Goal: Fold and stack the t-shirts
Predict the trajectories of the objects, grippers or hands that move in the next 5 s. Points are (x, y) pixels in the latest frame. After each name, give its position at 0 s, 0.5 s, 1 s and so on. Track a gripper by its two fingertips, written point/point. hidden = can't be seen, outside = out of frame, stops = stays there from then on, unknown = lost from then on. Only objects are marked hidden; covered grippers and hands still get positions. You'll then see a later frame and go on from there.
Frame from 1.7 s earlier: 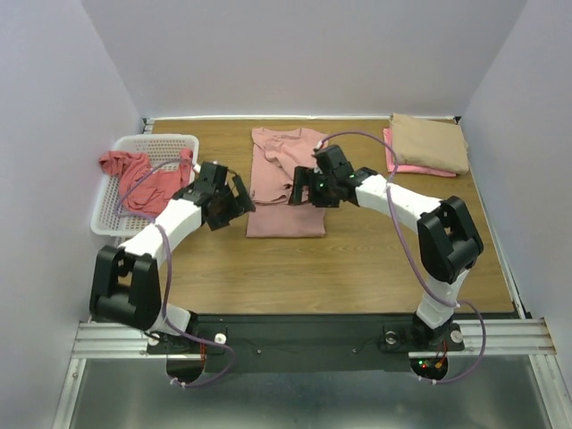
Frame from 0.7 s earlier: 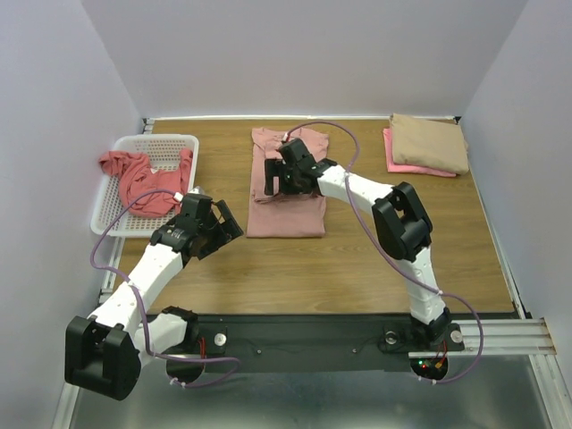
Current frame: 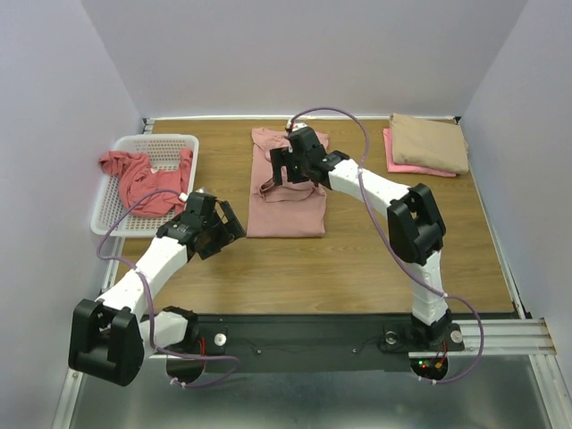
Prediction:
left gripper: (225, 202)/(244, 234) (231, 201)/(250, 233) (234, 199)/(254, 231) (239, 201)/(255, 227) (245, 207)/(256, 224) (250, 220)/(252, 226) (250, 221)/(253, 226) (249, 225)/(252, 231) (251, 226)/(252, 231) (252, 208)/(254, 212) (253, 164)/(253, 170)
right gripper: (277, 184)/(302, 181) (263, 205)/(287, 201) (258, 202)/(282, 199) (278, 194)/(301, 194) (307, 202)/(327, 204) (318, 233)/(334, 237) (315, 228)/(327, 233) (318, 233)/(325, 237) (324, 231)/(328, 234) (326, 214)/(330, 218) (326, 180)/(330, 185)

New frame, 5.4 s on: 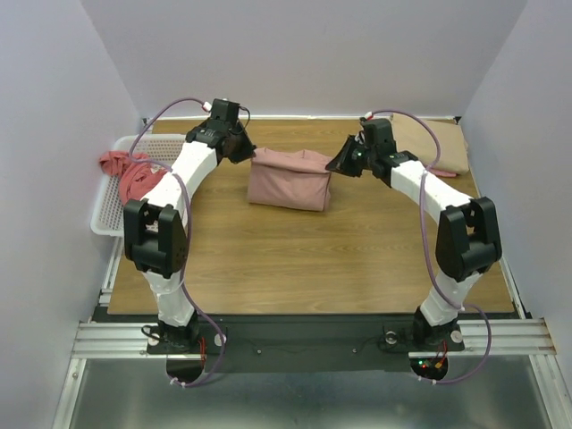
dusty pink t-shirt: (290, 180) (290, 174) (289, 174) (289, 173) (289, 173) (297, 172) (343, 158) (399, 145) (398, 112) (405, 125) (415, 127)
left gripper: (255, 149)/(255, 155) (258, 140)/(255, 145) (262, 137)/(259, 149) (245, 126)/(261, 160) (230, 163)/(253, 194) (219, 179)/(243, 210) (214, 180)/(237, 211) (212, 173)/(234, 206) (215, 173)/(234, 206) (221, 180)/(237, 208) (223, 180)/(239, 210)
right gripper: (325, 166)/(330, 171) (323, 154)/(329, 159) (321, 155)/(336, 164) (320, 171)/(341, 181) (317, 178)/(327, 182) (325, 174)/(330, 177) (357, 153)/(363, 156) (395, 131)/(400, 133) (397, 86)/(402, 88) (407, 94)/(412, 96) (430, 103)/(434, 105)

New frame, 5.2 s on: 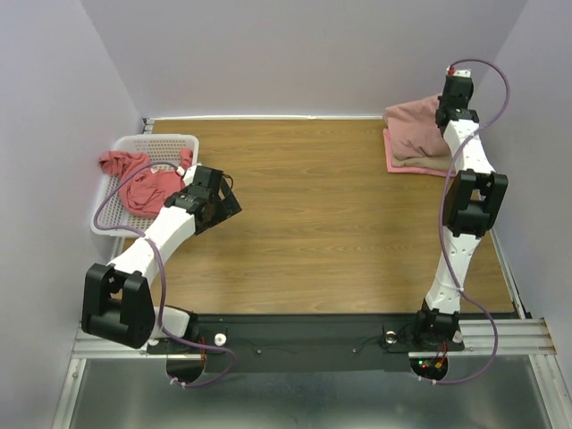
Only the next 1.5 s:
dusty pink t-shirt: (419, 128) (430, 132) stops
left gripper: (224, 181)/(240, 210) (225, 180)/(241, 209) (210, 182)/(232, 214) (201, 184)/(226, 216)
right gripper: (439, 106)/(443, 108) (436, 132)/(479, 129) (424, 167)/(454, 175) (417, 188)/(439, 202)

